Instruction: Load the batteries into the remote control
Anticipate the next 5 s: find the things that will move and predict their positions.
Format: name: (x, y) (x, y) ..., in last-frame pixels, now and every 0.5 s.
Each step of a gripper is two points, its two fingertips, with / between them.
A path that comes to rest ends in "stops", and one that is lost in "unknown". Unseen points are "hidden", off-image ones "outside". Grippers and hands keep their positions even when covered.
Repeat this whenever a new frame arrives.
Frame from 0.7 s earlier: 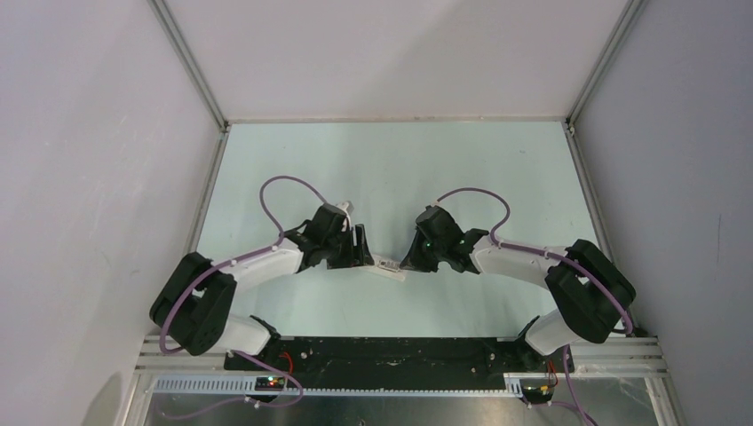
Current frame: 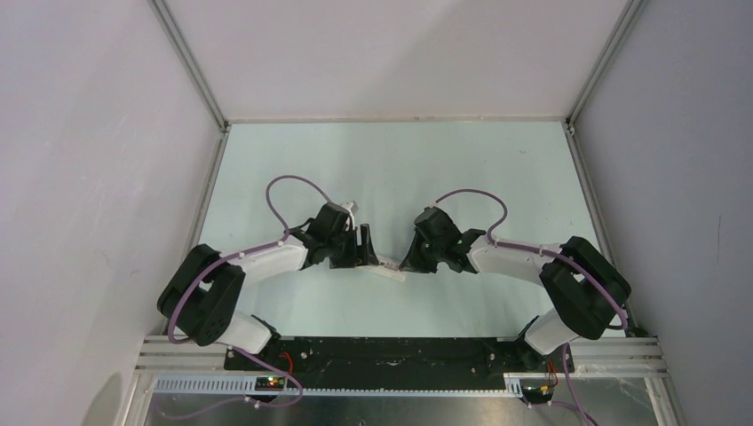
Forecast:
robot's left gripper: (355, 264)/(377, 262) (360, 261)/(381, 259) (360, 260)/(381, 258) (359, 260)/(380, 257) (354, 260)/(375, 257) (347, 257)/(369, 254) (342, 254)/(364, 250) (336, 253)/(359, 249) (319, 237)/(344, 233) stops
robot's right gripper: (401, 267)/(401, 267) (401, 269)/(401, 269) (401, 269)/(401, 269) (400, 268)/(401, 269) (399, 268)/(402, 268) (398, 267)/(402, 267) (399, 268)/(400, 268) (397, 266)/(404, 265) (380, 275)/(404, 259) (386, 282)/(403, 263) (388, 278)/(399, 268)

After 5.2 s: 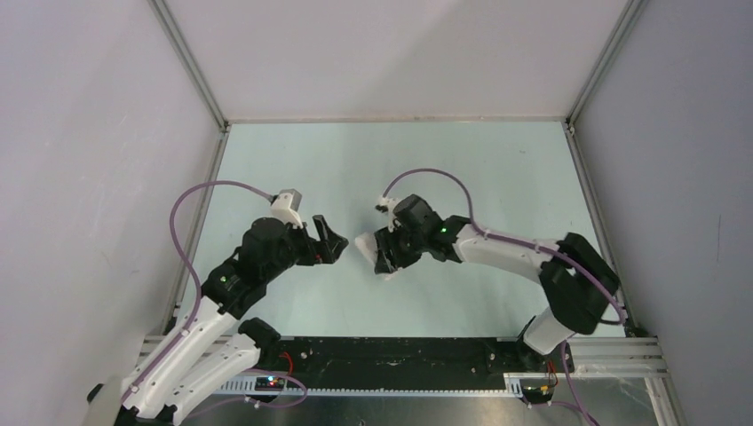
white remote control: (376, 257) (350, 237) (353, 226) (355, 226) (354, 229) (346, 233) (339, 237) (330, 243) (326, 249) stops
robot's left gripper: (316, 240)/(345, 239) (336, 215)/(359, 219) (345, 202)/(359, 209) (350, 207)/(363, 211) (357, 210)/(366, 212) (359, 213)/(366, 214) (346, 221)/(359, 219) (320, 234)/(337, 230) (316, 241)/(333, 239) (313, 242)/(335, 240) (303, 238)/(336, 233)
robot's right gripper: (378, 270)/(390, 264) (352, 251)/(358, 250) (352, 244)/(351, 246) (355, 245)/(354, 247) (354, 244)/(353, 246) (352, 244)/(351, 247) (373, 234)/(386, 242) (404, 252)/(427, 258) (409, 254)/(433, 260) (411, 254)/(434, 260) (445, 247)/(474, 257)

